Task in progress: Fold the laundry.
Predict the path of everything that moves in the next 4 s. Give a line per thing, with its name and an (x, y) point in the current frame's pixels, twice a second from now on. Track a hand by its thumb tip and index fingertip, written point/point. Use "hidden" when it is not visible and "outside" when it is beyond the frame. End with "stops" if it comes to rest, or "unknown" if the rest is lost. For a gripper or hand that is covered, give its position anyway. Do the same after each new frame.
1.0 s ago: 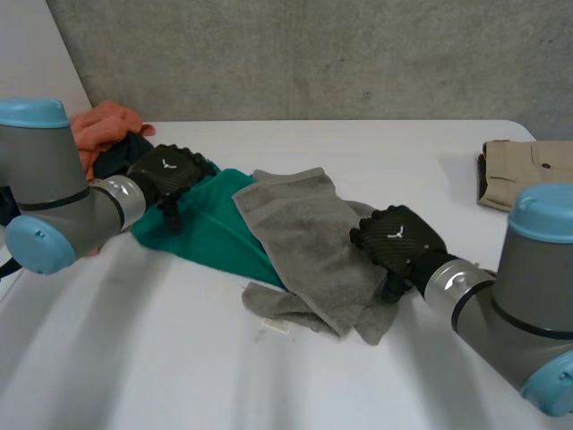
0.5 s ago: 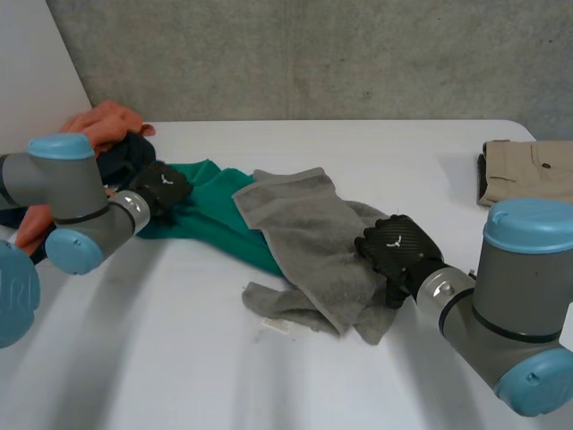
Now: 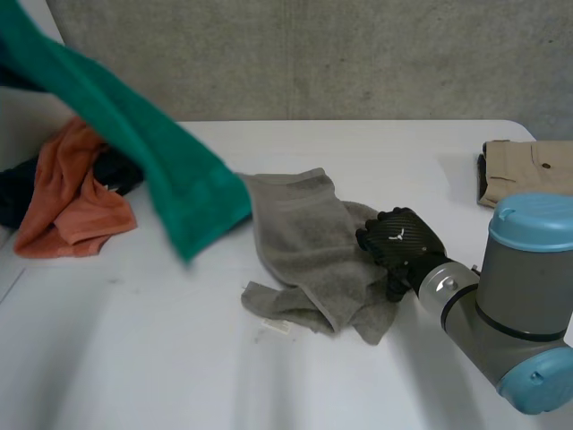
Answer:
green towel: (134, 139) (132, 165) (127, 185) (111, 176) (95, 168) (85, 163) stops
gray towel: (328, 254) (327, 254) (326, 254) (326, 254) (326, 254) (328, 254) (321, 254) (305, 252) (303, 250)
left black-gloved robot hand: outside outside (139, 218)/(151, 179) (192, 241)/(217, 193) (245, 265)/(284, 208) (274, 264)/(313, 212) (247, 227)/(270, 193) (208, 200)/(225, 169) (205, 193)/(222, 161)
right black-gloved robot hand: (393, 298)/(360, 240) (393, 301)/(359, 242) (396, 304)/(362, 242) (411, 303)/(379, 236) (426, 303)/(396, 230) (427, 286)/(405, 230) (401, 257)/(390, 213) (372, 277)/(362, 209) (361, 315)/(350, 255)

